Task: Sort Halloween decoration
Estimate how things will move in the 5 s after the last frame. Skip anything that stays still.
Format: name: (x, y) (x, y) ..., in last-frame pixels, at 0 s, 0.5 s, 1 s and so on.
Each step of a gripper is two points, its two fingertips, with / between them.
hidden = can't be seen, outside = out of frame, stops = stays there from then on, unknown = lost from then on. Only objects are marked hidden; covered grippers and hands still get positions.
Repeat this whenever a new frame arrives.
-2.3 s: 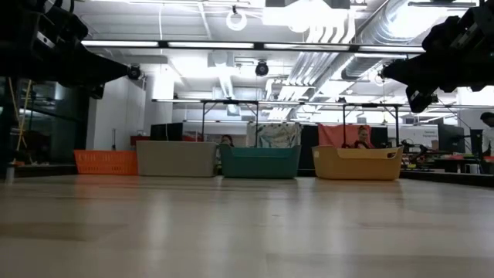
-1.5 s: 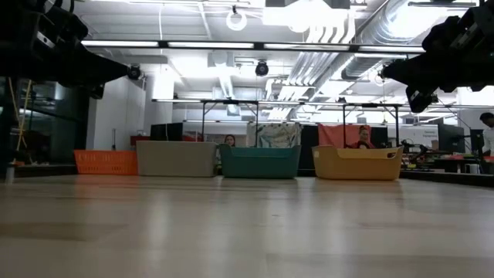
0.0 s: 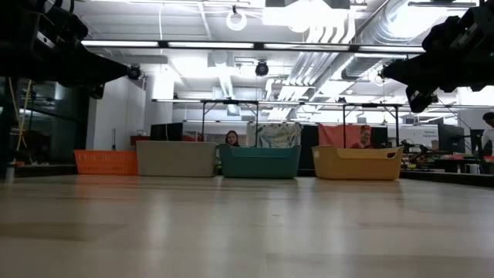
robot's right gripper: (385, 74)/(385, 74) (385, 74)/(385, 74) (385, 74)/(385, 74) (382, 59)/(382, 59) (376, 45)/(376, 46) (476, 96)/(483, 114) outside outside outside outside outside

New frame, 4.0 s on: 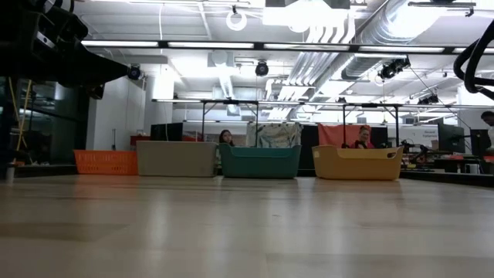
robot's right gripper: outside outside outside outside outside outside (349, 98)/(349, 98) (289, 76)/(289, 76) (324, 100)/(324, 100) (343, 156)/(343, 156) (342, 167)/(348, 169)

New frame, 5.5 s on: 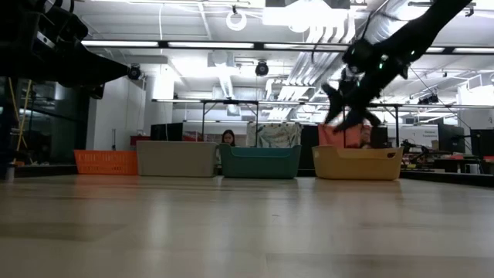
small white toy bone: hidden hidden hidden hidden hidden hidden hidden (1, 198) (24, 198) (75, 200) (130, 201)
robot's left gripper: (128, 72)/(128, 72) (128, 72)/(128, 72) (129, 60)/(129, 60) (144, 21)/(143, 17) outside outside outside outside outside outside outside
robot's right gripper: (320, 123)/(329, 129) (292, 18)/(289, 30) outside outside (298, 1)/(298, 1) (303, 13)/(303, 13) (303, 13)/(303, 13) (303, 14)/(303, 14) (304, 17)/(304, 17) (306, 23)/(306, 23) outside

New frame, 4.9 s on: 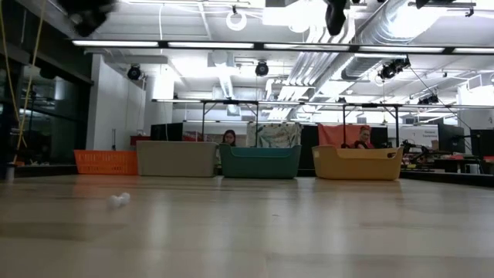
small white toy bone: (119, 201) (172, 202) (224, 203) (276, 205) (330, 207) (383, 208) (431, 209) (458, 210) (463, 211) stops
robot's left gripper: (122, 6)/(122, 6) outside (245, 27)/(245, 27) (264, 57)/(264, 57) (321, 96)/(321, 96) (333, 124)/(334, 123) (326, 127)/(334, 123) (276, 57)/(280, 53) (226, 11)/(226, 11) (195, 5)/(195, 5) (195, 5)/(195, 5)
robot's right gripper: outside outside outside outside outside outside outside outside outside (354, 41)/(353, 49) outside

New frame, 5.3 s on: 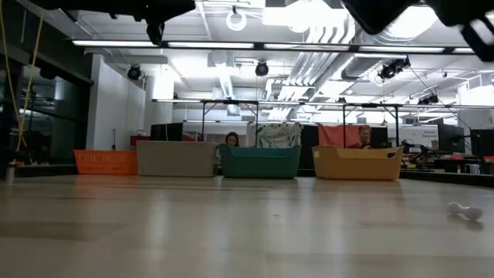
small white toy bone: (465, 211) (467, 211) (475, 212) (465, 211) (472, 212) (475, 202) (407, 166) (292, 117) (278, 58) hidden hidden
robot's left gripper: (195, 6)/(195, 5) (193, 17)/(193, 17) (193, 17)/(193, 16) (193, 17)/(193, 16) (193, 17)/(193, 16) (193, 17)/(193, 17) (189, 6)/(189, 6) (191, 5)/(191, 5) (195, 3)/(195, 3) outside outside
robot's right gripper: outside (446, 107)/(485, 113) (435, 183)/(477, 186) (450, 203)/(492, 206) (471, 229)/outside (484, 223)/(485, 223) (390, 99)/(391, 99) (293, 119)/(293, 119) (275, 52)/(275, 52) (268, 7)/(268, 7) (268, 10)/(268, 10)

